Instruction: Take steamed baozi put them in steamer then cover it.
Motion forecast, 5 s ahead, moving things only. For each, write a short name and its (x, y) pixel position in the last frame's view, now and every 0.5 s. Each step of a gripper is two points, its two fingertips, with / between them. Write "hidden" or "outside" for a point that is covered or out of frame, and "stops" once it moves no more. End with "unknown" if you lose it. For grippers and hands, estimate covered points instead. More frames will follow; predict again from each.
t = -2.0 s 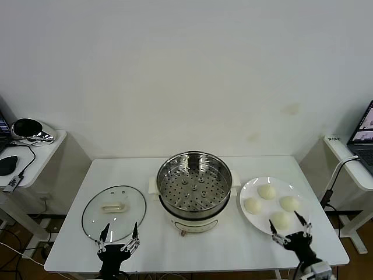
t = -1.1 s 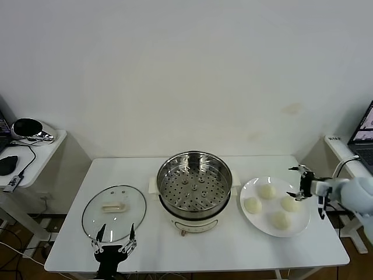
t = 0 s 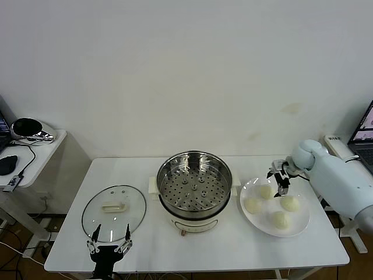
white baozi: (267, 191) (267, 191) (266, 191) (270, 183) (245, 157) (218, 148) (198, 160) (195, 166) (195, 169) stops
robot's left gripper: (98, 212)/(126, 212) (98, 212)/(127, 212) (98, 211)/(126, 211) (97, 210)/(126, 210) (96, 207)/(125, 208) (90, 205)/(120, 205) (88, 205)/(118, 205) (89, 205)/(118, 204) (90, 204)/(119, 203) (91, 200)/(121, 200) (91, 200)/(121, 201)
robot's right gripper: (267, 173)/(273, 191) (266, 176)/(271, 192) (267, 178)/(271, 189) (269, 160)/(274, 172) (241, 128)/(247, 141) (200, 142)/(211, 152) (188, 153)/(202, 159) (187, 161)/(201, 165) (184, 153)/(204, 161) (222, 135)/(238, 153) (258, 160)/(268, 182)

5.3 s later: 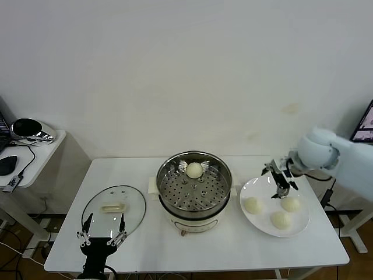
white baozi: (252, 205) (252, 205) (252, 205) (253, 203) (254, 201) (258, 173) (230, 155) (197, 167) (180, 178) (174, 183) (174, 183)
robot's right gripper: (265, 173)/(274, 195) (263, 183)/(271, 204) (252, 186)/(259, 206) (250, 192)/(255, 206) (256, 184)/(261, 198) (258, 149)/(263, 165) (219, 142)/(222, 158) (191, 157)/(193, 172) (176, 167)/(178, 182) (174, 164)/(177, 185) (210, 152)/(215, 174)

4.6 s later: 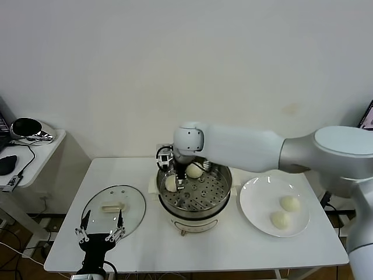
white baozi: (281, 220) (281, 220) (281, 220) (281, 220) (281, 220) (281, 220) (282, 218) (278, 194) (245, 167) (208, 172) (194, 189)
robot's left gripper: (88, 198)/(119, 197) (91, 196)/(122, 197) (93, 200)/(123, 201) (90, 204)/(121, 205) (88, 205)/(119, 205) (88, 205)/(119, 205) (88, 205)/(120, 205) (90, 202)/(121, 202) (89, 200)/(121, 200) (85, 200)/(117, 200) (84, 201)/(116, 200)
robot's right gripper: (177, 161)/(179, 182) (221, 153)/(227, 175) (268, 174)/(276, 197) (285, 195)/(296, 218) (283, 200)/(293, 222) (280, 205)/(288, 223) (280, 206)/(286, 219) (279, 180)/(284, 194) (237, 144)/(243, 159) (196, 161)/(206, 173) (187, 181)/(201, 188)

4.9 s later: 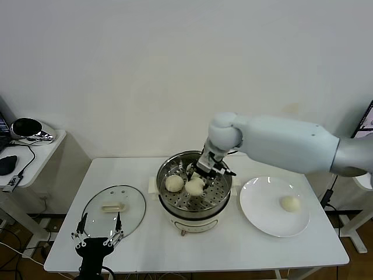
white baozi: (195, 187) (192, 198) stops
white baozi: (290, 203) (290, 203) (290, 203) (290, 203) (290, 203) (290, 203) (290, 203) (290, 202) (281, 188) (267, 165) (249, 167)
robot's left gripper: (84, 201)/(116, 200) (84, 201)/(116, 201) (83, 200)/(115, 200) (88, 198)/(120, 199) (89, 199)/(121, 200) (88, 201)/(120, 202) (88, 202)/(120, 202) (89, 202)/(120, 202) (89, 201)/(121, 201) (94, 197)/(125, 198) (91, 195)/(122, 196)
robot's right gripper: (188, 178)/(202, 186) (185, 190)/(201, 195) (193, 168)/(215, 180) (248, 145)/(260, 166) (289, 167)/(296, 188) (297, 180)/(303, 201) (291, 186)/(296, 205) (290, 189)/(293, 204) (292, 183)/(295, 196) (270, 150)/(273, 164) (224, 147)/(227, 162)

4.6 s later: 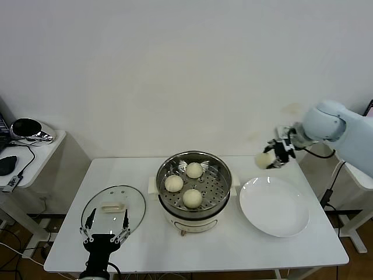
white baozi: (264, 160) (245, 169) (226, 177) (211, 183) stops
robot's left gripper: (93, 196)/(124, 198) (90, 195)/(121, 196) (87, 194)/(119, 195) (88, 195)/(119, 195) (88, 194)/(120, 194) (87, 194)/(118, 193) (84, 196)/(114, 198) (103, 201)/(120, 214) (110, 198)/(115, 213) (109, 184)/(112, 198) (110, 175)/(112, 189)
robot's right gripper: (260, 146)/(263, 161) (219, 149)/(221, 164) (211, 165)/(212, 179) (210, 167)/(212, 185) (210, 155)/(209, 177) (214, 137)/(203, 158) (269, 138)/(247, 150) (333, 179)/(305, 182) (352, 198)/(322, 198) (361, 209)/(330, 207) (362, 212)/(330, 211)

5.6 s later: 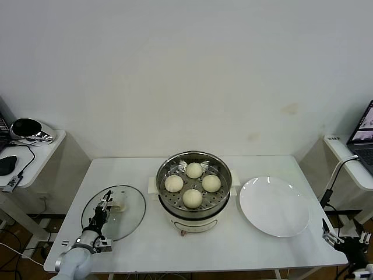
glass lid with cream handle: (114, 213) (107, 204) (101, 195) (112, 185) (149, 174) (174, 175) (190, 178) (194, 180) stops
robot's left gripper: (111, 178)/(112, 187) (108, 179)/(109, 180) (90, 167)/(91, 168) (103, 149)/(104, 150) (143, 141)/(144, 143) (170, 141)/(170, 142) (187, 144)/(187, 146) (193, 147)/(193, 148) (194, 148)/(194, 150) (195, 146)/(196, 155) (179, 149)/(187, 167)
robot's right gripper: (360, 213)/(329, 212) (357, 212)/(326, 211) (345, 211)/(316, 212) (334, 211)/(305, 212) (322, 207)/(294, 210) (316, 208)/(289, 211) (314, 210)/(287, 214) (313, 210)/(286, 214) (312, 211)/(286, 215) stops

